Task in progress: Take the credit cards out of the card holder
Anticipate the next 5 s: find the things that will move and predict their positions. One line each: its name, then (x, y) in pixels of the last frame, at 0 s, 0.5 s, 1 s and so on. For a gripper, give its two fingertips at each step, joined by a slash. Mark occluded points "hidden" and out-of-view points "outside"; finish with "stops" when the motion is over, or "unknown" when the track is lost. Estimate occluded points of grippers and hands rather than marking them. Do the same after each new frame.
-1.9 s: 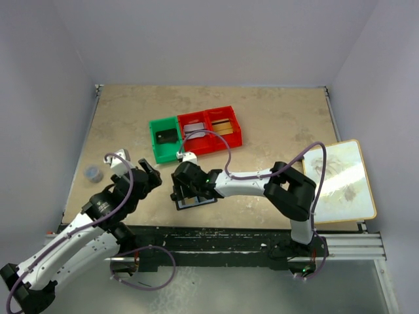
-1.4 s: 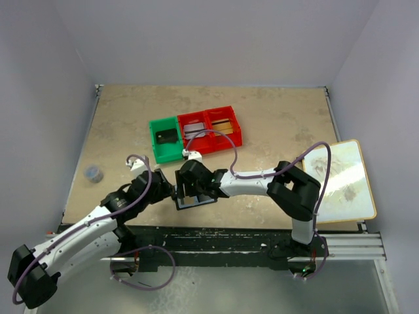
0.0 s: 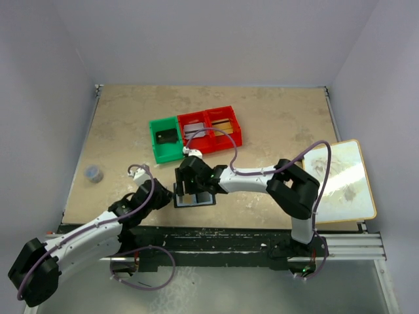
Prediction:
black card holder: (194, 194) (194, 194) (194, 194) (195, 194) (201, 195) (207, 195) (207, 195) (207, 195) (204, 196) (201, 196) (198, 197)
gold credit card: (187, 194) (187, 194) (188, 193) (189, 193) (198, 193) (206, 193) (213, 194) (213, 194) (211, 194) (207, 194) (203, 194)
robot's left gripper: (169, 194)/(172, 193) (168, 196)/(170, 195) (167, 197)/(169, 195) (167, 197)/(169, 195) (167, 197)/(169, 196) (167, 197)/(169, 196) (167, 197)/(169, 196) (173, 181)/(181, 178) (191, 174)/(205, 175) (196, 178)/(209, 180) (193, 189)/(203, 190)
robot's right gripper: (178, 191)/(192, 188) (177, 189)/(192, 186) (179, 189)/(192, 186) (183, 188)/(193, 187) (192, 188)/(201, 188) (201, 186)/(210, 187) (215, 187)/(226, 188) (219, 193)/(230, 194) (220, 193)/(232, 196) (217, 205)/(226, 208) (212, 192)/(220, 197)

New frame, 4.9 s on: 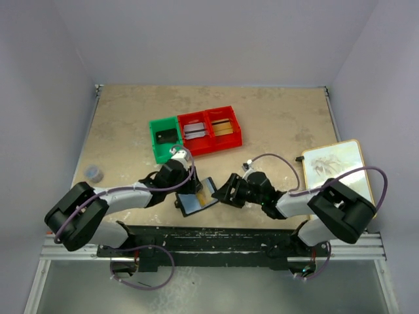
black card holder: (198, 197) (203, 199) (208, 201) (209, 202) (209, 202) (209, 202) (210, 201) (210, 199) (211, 197) stops
gold credit card: (203, 194) (206, 195) (208, 197) (209, 197) (209, 197) (209, 197) (209, 196) (209, 194) (209, 193) (211, 194) (214, 198)
robot's left gripper: (193, 187)/(203, 188) (194, 201)/(204, 200) (187, 192)/(199, 191) (194, 179)/(207, 180) (196, 181)/(208, 184) (194, 183)/(203, 186) (194, 187)/(202, 189) stops
robot's right gripper: (212, 195)/(221, 199) (209, 177)/(219, 181) (222, 183)/(231, 186) (211, 196)/(216, 200) (209, 202)/(212, 206) (210, 201)/(212, 204) (211, 200)/(212, 202) (213, 196)/(213, 198) (210, 193)/(210, 194) (213, 193)/(213, 193) (217, 200)/(217, 200)

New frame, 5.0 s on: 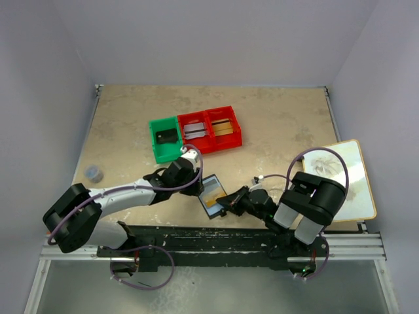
gold credit card: (215, 198) (216, 199) (218, 200) (219, 199) (221, 198) (227, 195) (238, 185) (241, 172) (236, 146) (231, 129) hidden
robot's left gripper: (195, 187)/(204, 189) (205, 190)/(213, 193) (210, 193)/(215, 195) (210, 193)/(214, 194) (206, 192)/(211, 193) (203, 185)/(210, 187) (182, 179)/(196, 179) (167, 179)/(186, 177) (149, 181)/(170, 175) (144, 182)/(165, 174) (142, 183)/(162, 175)
robot's right gripper: (217, 200)/(217, 200) (220, 201)/(220, 201) (221, 201)/(222, 202) (217, 197)/(218, 198) (221, 195)/(221, 195) (229, 194)/(229, 194) (240, 184)/(240, 184) (241, 174)/(241, 174) (237, 146)/(237, 146) (231, 129)/(231, 129) (223, 115)/(223, 115)

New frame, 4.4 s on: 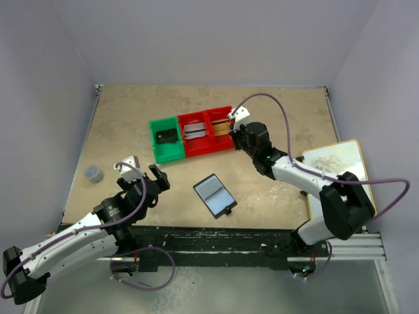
black card holder: (215, 196) (215, 196) (215, 196) (215, 196) (215, 196) (215, 196) (215, 196) (215, 196) (215, 196) (214, 196) (219, 188)
robot's left gripper: (144, 182)/(165, 174) (142, 184)/(163, 175) (142, 181)/(162, 172) (140, 182)/(160, 173) (140, 182)/(161, 174) (141, 183)/(162, 174) (142, 183)/(163, 175) (149, 183)/(170, 175) (157, 184)/(178, 178) (147, 183)/(168, 174) (158, 182)/(177, 174)
robot's right gripper: (232, 132)/(232, 132) (224, 117)/(224, 117) (223, 119)/(223, 119) (223, 118)/(223, 118) (222, 122)/(223, 119) (223, 125)/(226, 119) (222, 125)/(226, 119) (226, 113)/(234, 108) (206, 183)/(213, 180) (195, 216)/(202, 212) (220, 197)/(232, 195)

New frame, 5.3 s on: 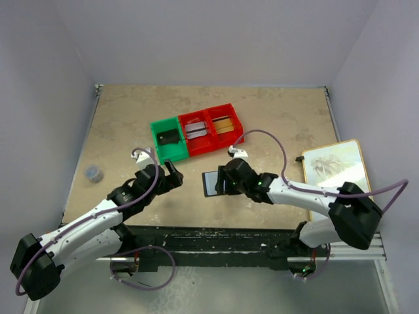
robot's left gripper: (162, 182)/(181, 175) (161, 181)/(180, 173) (161, 182)/(180, 174) (162, 184)/(181, 177) (164, 184)/(183, 177) (165, 185)/(184, 178) (167, 185)/(185, 178) (180, 183)/(193, 179) (167, 181)/(181, 175) stops
robot's right gripper: (216, 188)/(229, 187) (206, 182)/(223, 180) (207, 183)/(220, 181) (206, 184)/(219, 182) (207, 182)/(219, 181) (208, 181)/(218, 180) (213, 181)/(218, 180) (210, 180)/(221, 179) (200, 179)/(214, 176) (204, 178)/(219, 175) (206, 182)/(219, 180)

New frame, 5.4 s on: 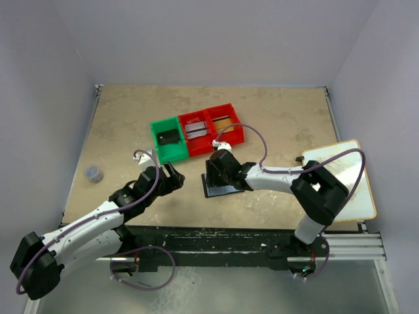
robot's left gripper: (169, 182)/(183, 177) (184, 183)/(197, 179) (202, 187)/(213, 185) (208, 187)/(218, 185) (210, 184)/(219, 181) (210, 184)/(219, 182) (212, 187)/(221, 185) (213, 192)/(223, 190) (211, 189)/(221, 187) (210, 191)/(220, 189) (208, 192)/(218, 190)

